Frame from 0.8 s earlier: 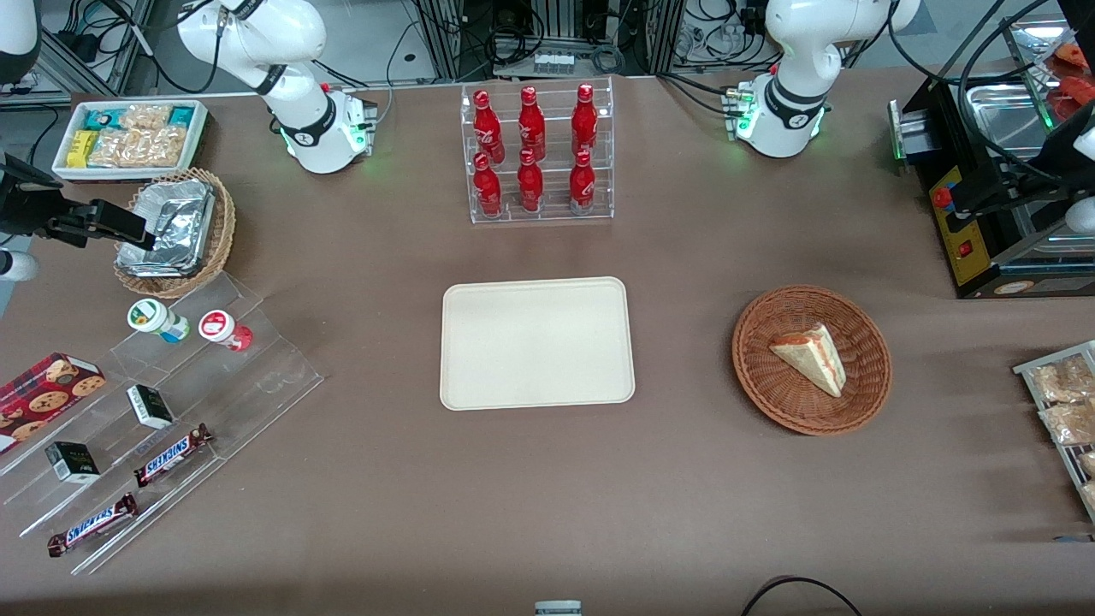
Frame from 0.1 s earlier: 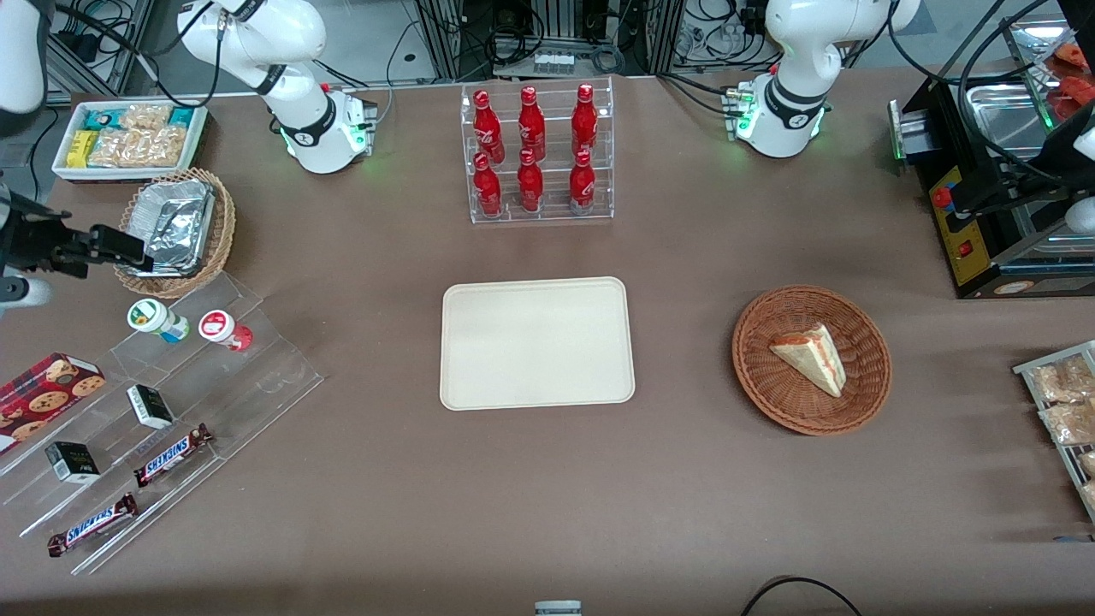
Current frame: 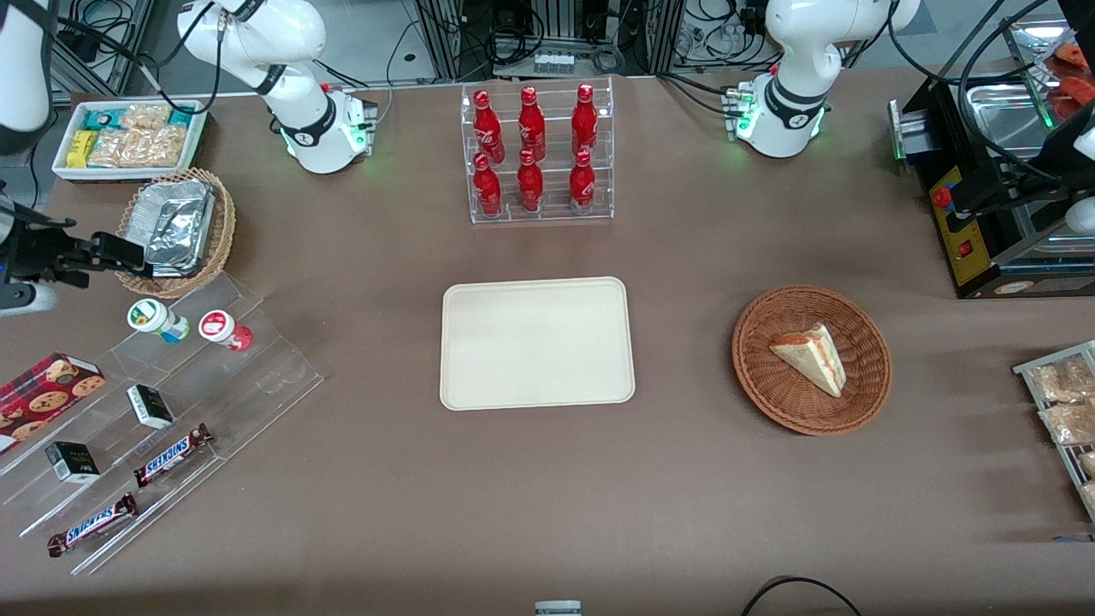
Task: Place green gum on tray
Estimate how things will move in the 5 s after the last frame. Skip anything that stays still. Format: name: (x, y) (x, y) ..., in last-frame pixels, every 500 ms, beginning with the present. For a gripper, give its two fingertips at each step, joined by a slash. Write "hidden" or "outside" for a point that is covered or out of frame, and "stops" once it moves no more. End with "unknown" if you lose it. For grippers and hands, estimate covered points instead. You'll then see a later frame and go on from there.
green gum canister with white lid: (157, 320) (157, 320) (157, 320) (157, 320) (157, 320) (157, 320) (157, 320) (150, 315) (176, 299) (300, 285) (429, 298)
gripper: (91, 281)/(150, 273) (107, 306)/(159, 279) (113, 307)/(162, 276) (117, 317)/(165, 287) (122, 325)/(170, 295) (125, 330)/(173, 300) (137, 328)/(170, 308) (135, 328)/(165, 308) (134, 310)/(166, 287) (277, 288)/(312, 270) (425, 302)/(459, 295)

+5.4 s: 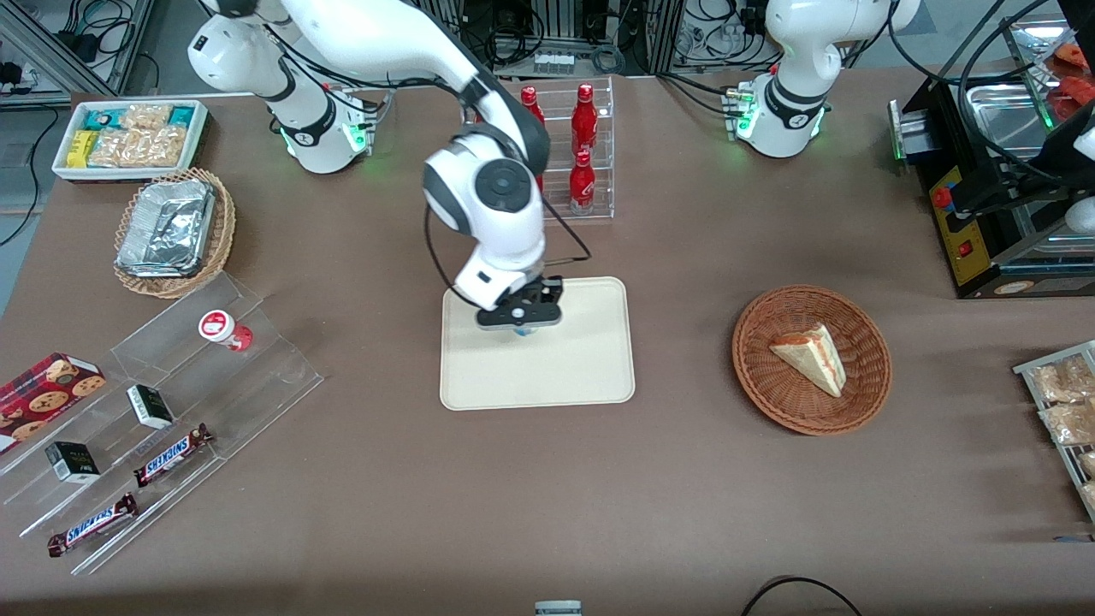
gripper: (508, 314)/(539, 311) (528, 319)/(556, 318) (521, 323)/(548, 322) (510, 322)/(555, 320) (452, 294)/(503, 293) (322, 254)/(378, 251) (200, 242)/(258, 238) (148, 238)/(207, 234) (111, 237)/(171, 237) (104, 243)/(164, 245) (82, 270)/(145, 272)

